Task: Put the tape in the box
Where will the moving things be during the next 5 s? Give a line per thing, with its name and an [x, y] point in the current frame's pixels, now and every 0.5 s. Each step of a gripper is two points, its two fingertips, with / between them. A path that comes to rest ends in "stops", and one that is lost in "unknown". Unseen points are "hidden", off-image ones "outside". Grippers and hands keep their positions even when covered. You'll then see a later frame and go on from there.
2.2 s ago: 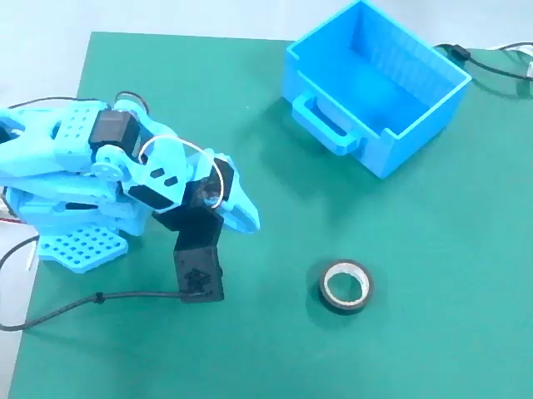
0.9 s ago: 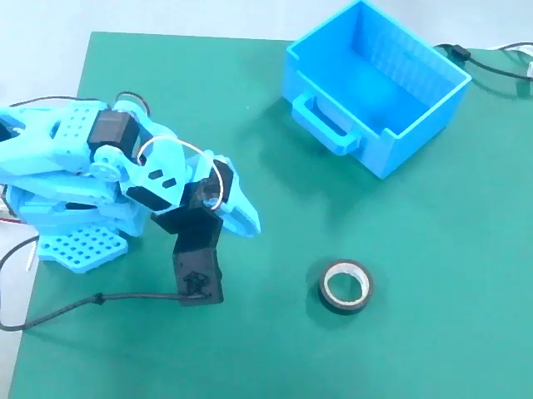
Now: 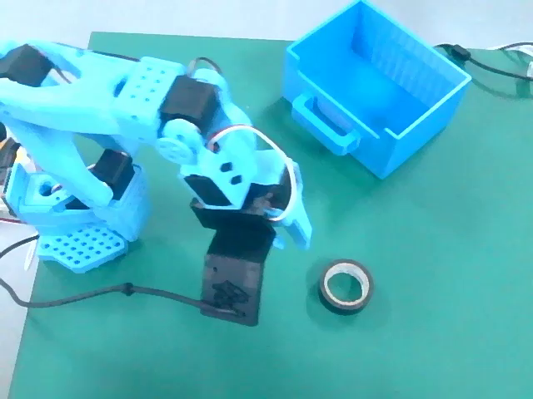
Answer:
black tape roll: [346, 287] [346, 287] [346, 287] [346, 287] [346, 287] [346, 287] [338, 285] [328, 282] [332, 280] [362, 236] [397, 135]
gripper: [286, 247]/[299, 247] [292, 263]/[311, 267] [305, 272]/[337, 279] [316, 273]/[349, 280] [300, 273]/[330, 281] [300, 277]/[328, 285] [300, 277]/[328, 285] [299, 278]/[301, 278] [301, 281]/[303, 282] [319, 256]/[322, 256] [373, 150]/[375, 150]

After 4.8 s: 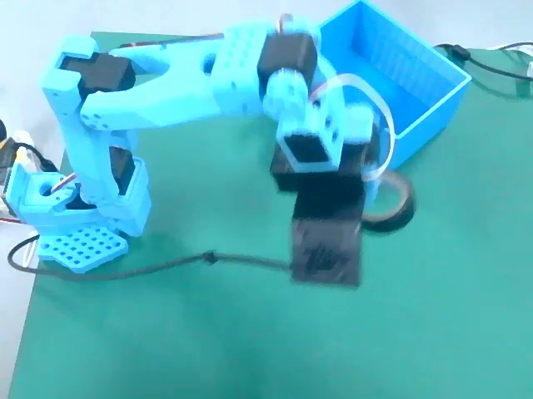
black tape roll: [382, 200] [406, 76] [386, 50] [375, 41] [375, 48] [374, 47] [371, 96] [366, 102] stops
gripper: [350, 211]/[352, 211] [381, 86]/[383, 85] [368, 56]/[369, 54] [354, 59]/[356, 57] [357, 62]/[359, 61] [356, 61]/[358, 59] [359, 66]/[375, 56] [370, 71]/[391, 58] [381, 76]/[407, 63] [307, 76]/[331, 60] [246, 100]/[267, 86]

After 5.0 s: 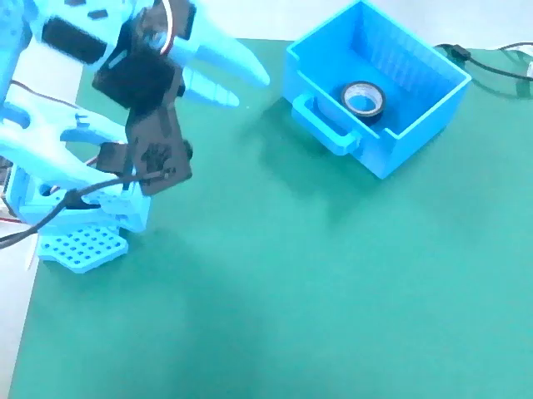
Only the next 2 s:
gripper: [245, 104]/[265, 89] [253, 172]/[273, 160] [253, 217]/[273, 210] [245, 232]/[246, 231] [245, 231]/[245, 231]

